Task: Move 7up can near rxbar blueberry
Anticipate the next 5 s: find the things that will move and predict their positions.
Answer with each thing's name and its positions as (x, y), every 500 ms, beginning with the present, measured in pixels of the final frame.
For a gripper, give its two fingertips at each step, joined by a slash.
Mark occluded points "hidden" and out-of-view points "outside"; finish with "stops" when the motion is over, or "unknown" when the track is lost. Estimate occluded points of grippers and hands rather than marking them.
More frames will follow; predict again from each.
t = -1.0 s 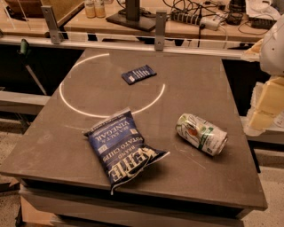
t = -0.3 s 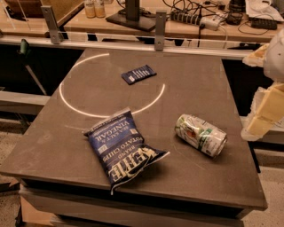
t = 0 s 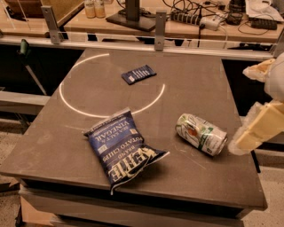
green and white 7up can: (201, 134) (200, 135) (201, 134) (201, 135) (201, 134) (200, 128) (195, 110) (191, 92) (185, 74) (176, 71) (167, 75)
robot gripper: (233, 150)/(245, 72) (209, 162)/(234, 87) (203, 160)/(235, 88) (195, 159)/(238, 103) (194, 151)/(225, 115) (195, 137)/(212, 119) (191, 119)/(207, 102) (188, 101)/(203, 85) (182, 82)/(195, 68) (172, 79)/(184, 66) (163, 82)/(173, 69)

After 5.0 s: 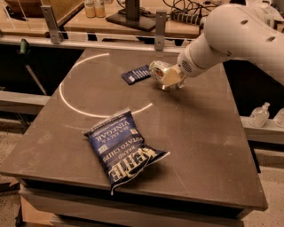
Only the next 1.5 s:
green and white 7up can: (167, 75) (163, 78) stops
robot gripper: (163, 82)/(173, 69) (159, 86)/(170, 71) (155, 89)/(169, 71) (160, 94)/(183, 71)

